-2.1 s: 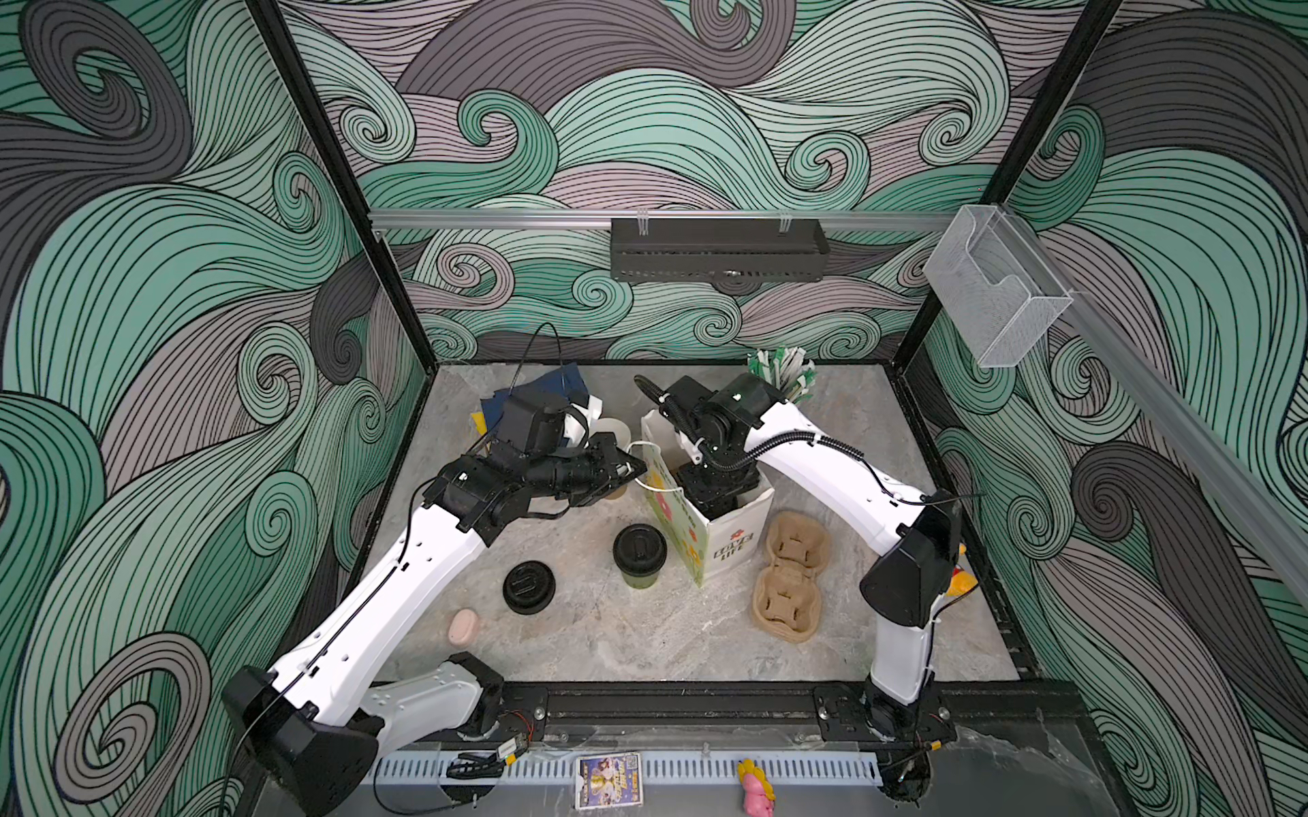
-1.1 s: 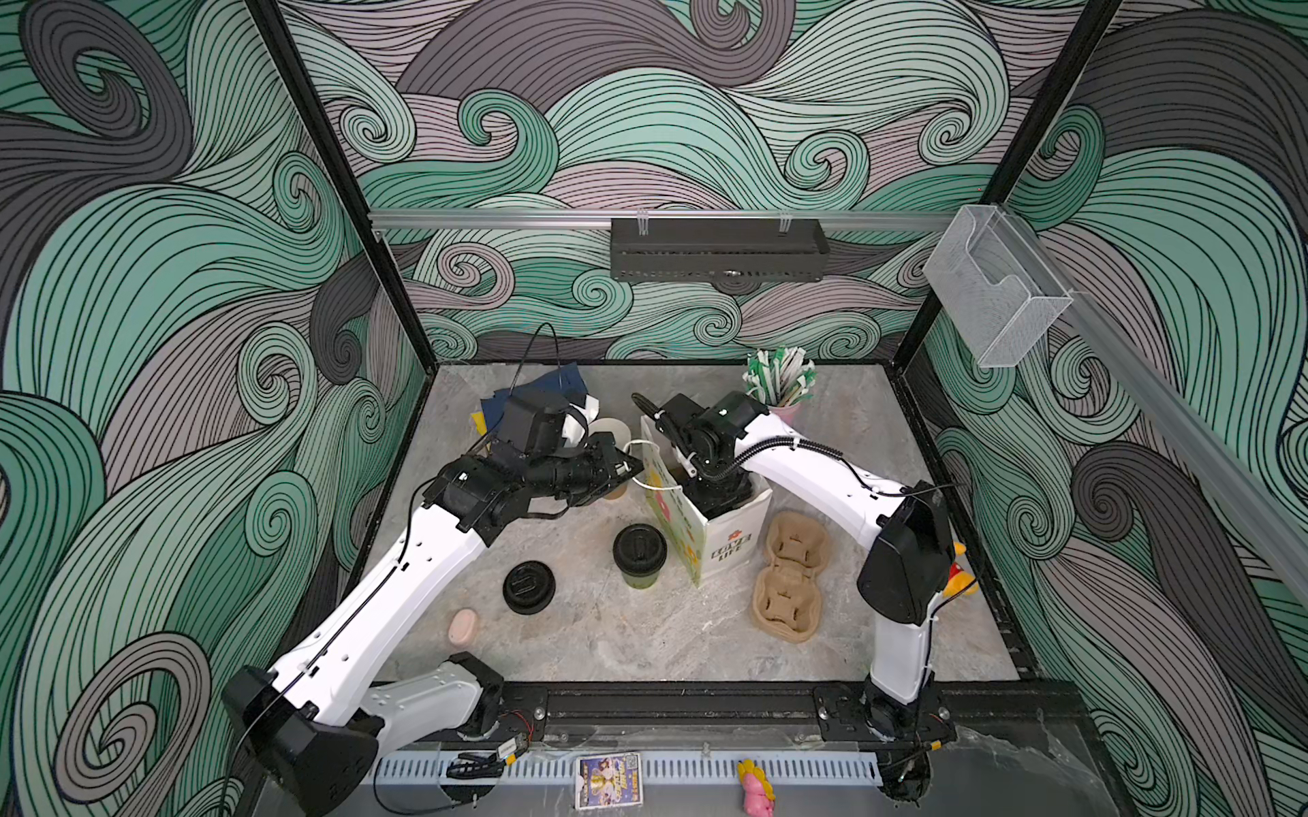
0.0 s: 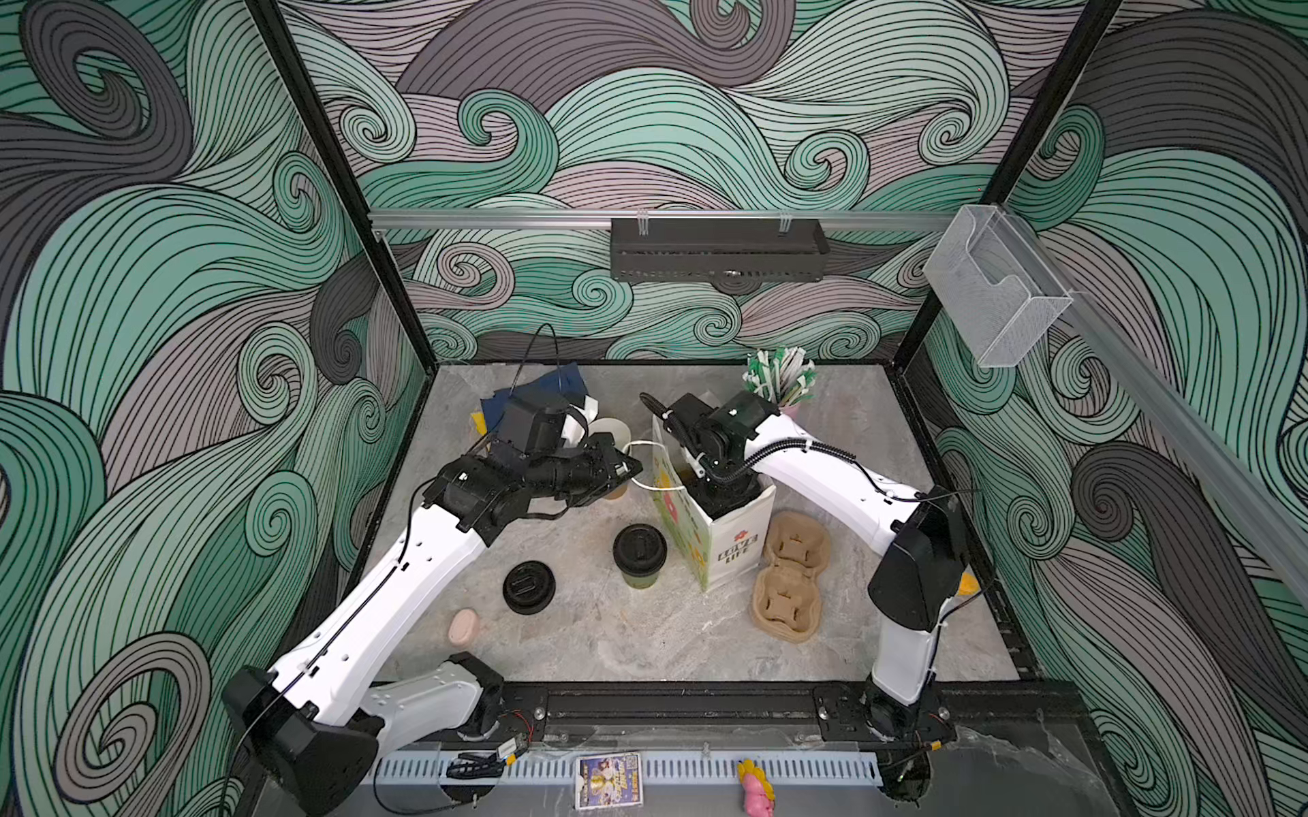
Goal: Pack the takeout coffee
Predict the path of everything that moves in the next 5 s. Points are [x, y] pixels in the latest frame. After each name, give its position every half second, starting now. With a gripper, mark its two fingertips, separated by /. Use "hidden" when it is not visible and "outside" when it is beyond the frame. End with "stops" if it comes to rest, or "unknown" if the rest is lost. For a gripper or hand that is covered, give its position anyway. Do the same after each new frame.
robot's right gripper: [701, 521]/[732, 506] [704, 523]/[735, 508] [700, 525]/[731, 511] [701, 526]/[732, 512] [701, 528]/[732, 515] [700, 528]/[731, 514] [700, 527]/[731, 514] [700, 530]/[739, 513] [696, 523]/[742, 503] [700, 509]/[737, 498] [676, 482]/[717, 470]

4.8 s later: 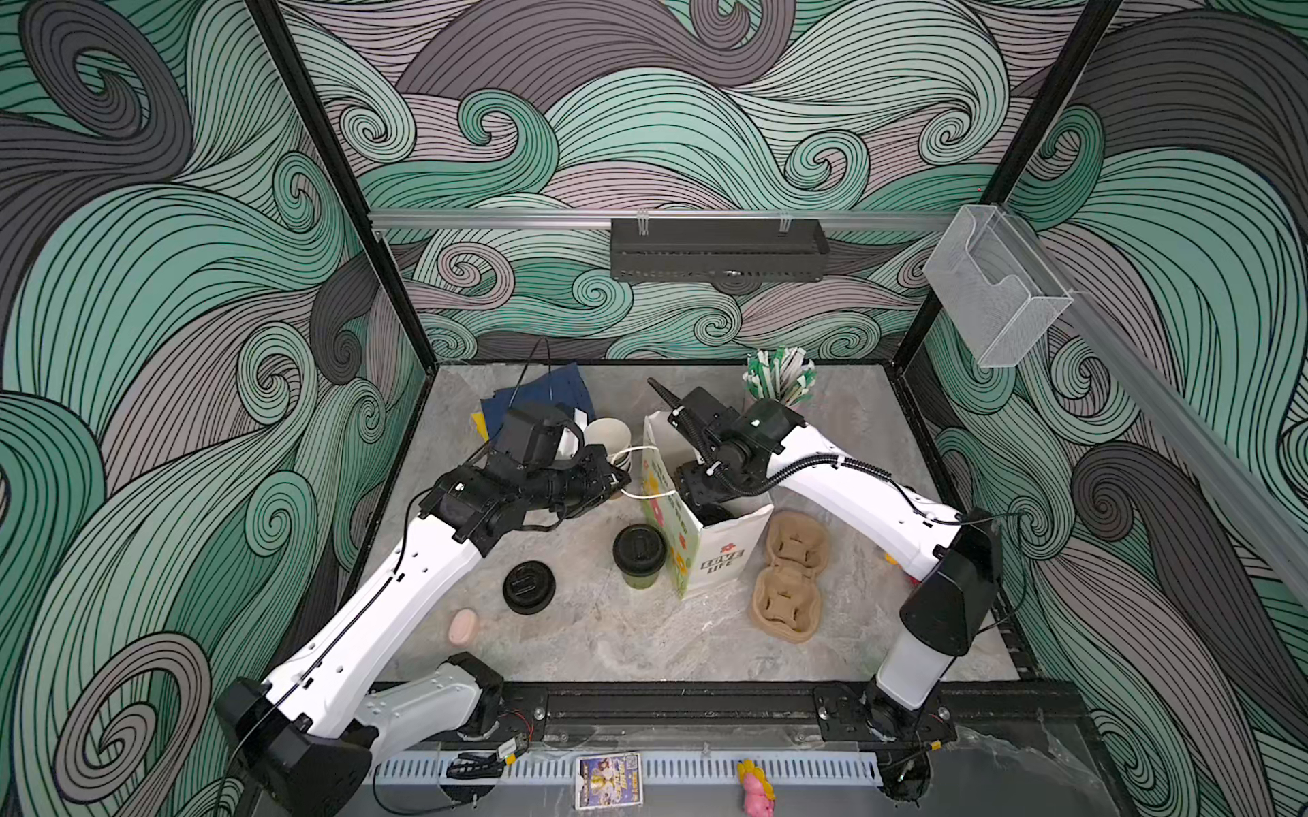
white floral paper bag: [703, 511] [698, 506] [695, 502] [695, 502] [696, 500] [697, 496] [699, 493] [706, 484] [706, 481] [698, 484] [693, 486]
green coffee cup with black lid: hidden hidden [701, 529] [701, 529] [702, 528] [703, 527] [708, 522] [719, 509] stops
robot's left gripper: [627, 479]/[628, 479] [613, 486]/[630, 475] [616, 375]/[651, 380] [655, 407]/[679, 424] [668, 422]/[671, 424] [672, 419]/[673, 419] [670, 415]/[676, 419] [666, 415]/[673, 419] [664, 413]/[665, 413] [662, 422]/[665, 422] [648, 415]/[668, 413]
robot's right gripper: [688, 498]/[727, 487] [681, 477]/[718, 461] [780, 534]/[816, 533] [768, 542]/[808, 544] [770, 532]/[811, 536] [730, 491]/[765, 486] [748, 472]/[749, 472] [747, 438]/[753, 435] [756, 435]/[798, 434] [748, 477]/[784, 489] [763, 491]/[773, 494]

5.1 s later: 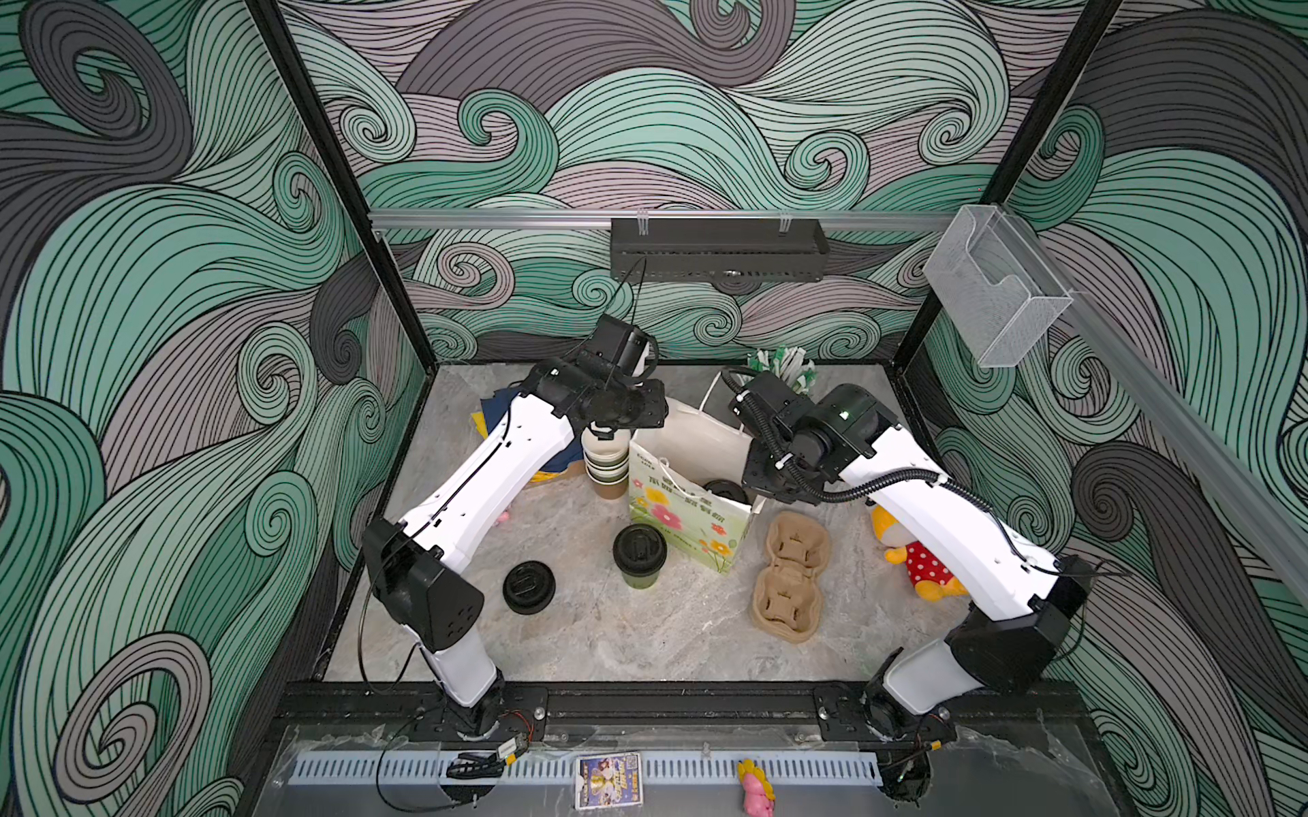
white floral paper bag: [693, 486] [697, 468] [699, 466] [699, 466] [700, 466] [708, 468] [712, 468] [704, 462] stops
green coffee cup with black lid: [723, 504] [717, 474] [715, 470] [715, 470] [717, 470] [725, 469] [729, 466] [715, 457] stops
robot's left gripper: [644, 411]/[668, 410] [631, 396]/[666, 402] [642, 385]/[676, 398] [667, 390]/[689, 403] [670, 392]/[693, 404] [660, 384]/[685, 397] [642, 393]/[674, 405] [657, 391]/[682, 399] [662, 401]/[673, 403] [630, 378]/[665, 379] [614, 378]/[652, 372]
robot's right gripper: [767, 486]/[770, 487] [761, 435]/[762, 435] [764, 422]/[798, 428] [751, 472]/[773, 495] [747, 453]/[759, 475] [758, 472]/[758, 473] [763, 453]/[764, 454] [760, 434]/[761, 434] [748, 398]/[769, 407] [776, 439]/[812, 453] [717, 454]/[751, 468]

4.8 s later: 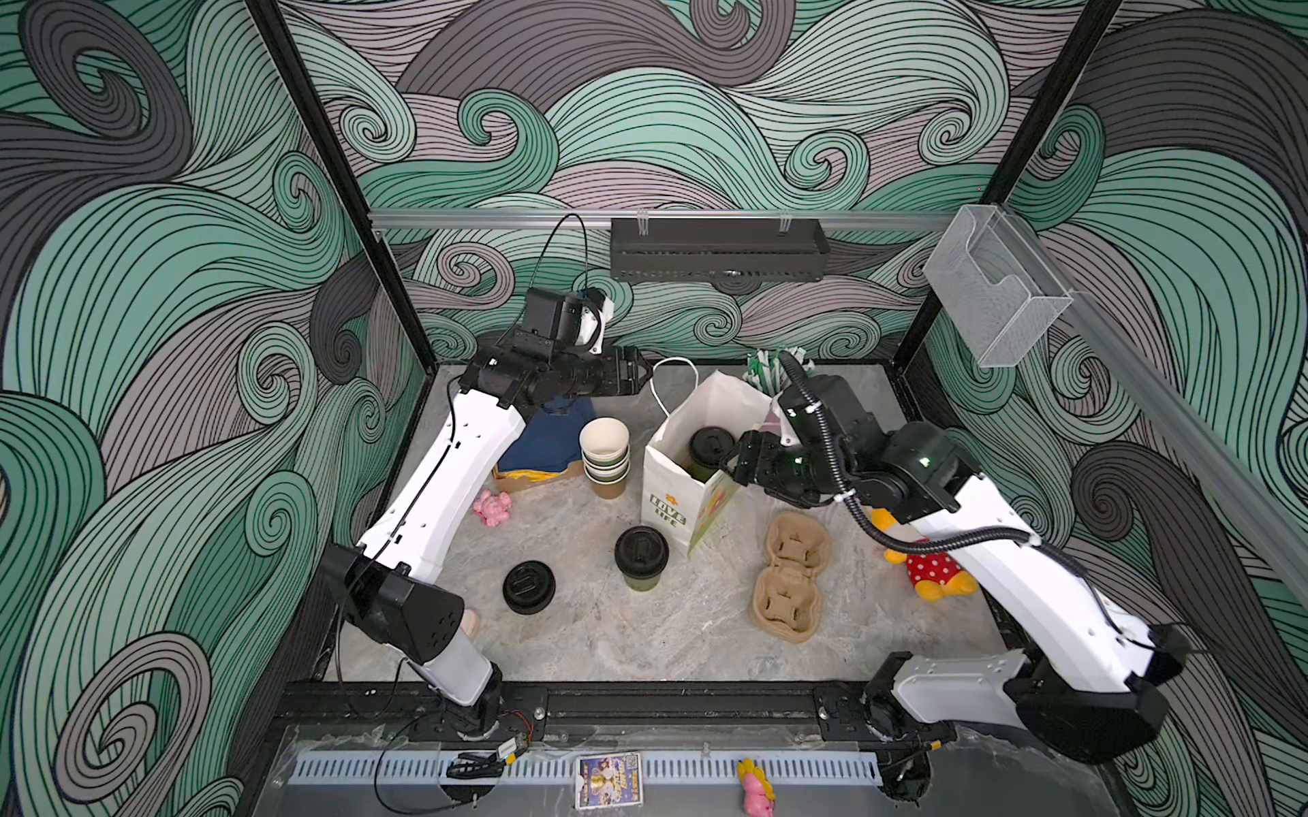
robot's left gripper: [614, 375]/[652, 372] [613, 378]/[650, 369] [647, 377]/[669, 368] [655, 390]/[660, 386] [672, 403]/[672, 402] [678, 408]/[679, 406] [641, 407]/[666, 389] [511, 449]/[543, 425] [449, 527]/[476, 494] stops
robot's right gripper: [722, 463]/[760, 480] [725, 448]/[747, 456] [748, 450]/[750, 451] [756, 438]/[757, 438] [748, 433]/[749, 433] [745, 427]/[765, 430] [766, 425]/[804, 426] [657, 564]/[697, 537] [623, 566]/[671, 544] [620, 552]/[665, 536] [621, 555]/[661, 540]

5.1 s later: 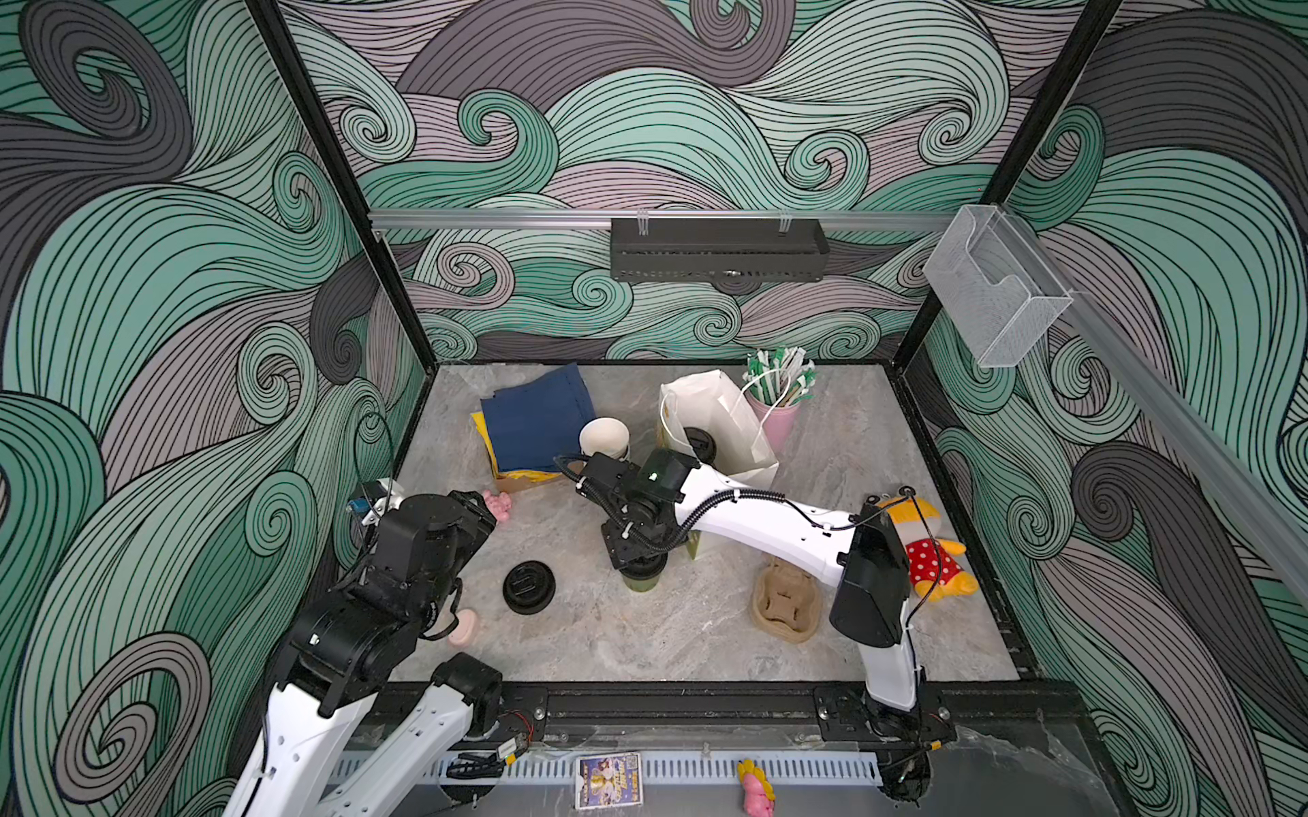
green coffee cup with black lid: [642, 558] [643, 559] [658, 562] [711, 560] [753, 515] [734, 425] [734, 427] [723, 447] [718, 460] [721, 470] hidden
robot's left gripper: [453, 527]/[480, 494] [455, 525]/[482, 493] [463, 514]/[492, 484] [558, 452]/[586, 436] [623, 426]/[650, 414] [650, 423]/[673, 412] [667, 421]/[668, 420] [667, 436]/[668, 435] [648, 443]/[656, 437] stops
robot's right gripper: [621, 555]/[661, 541] [623, 558]/[660, 544] [633, 568]/[669, 550] [711, 579]/[744, 553] [765, 519]/[802, 500] [740, 415]/[781, 409] [722, 424]/[761, 416] [707, 447]/[742, 436] [700, 469]/[732, 455] [710, 490]/[742, 475] [708, 498]/[739, 484]

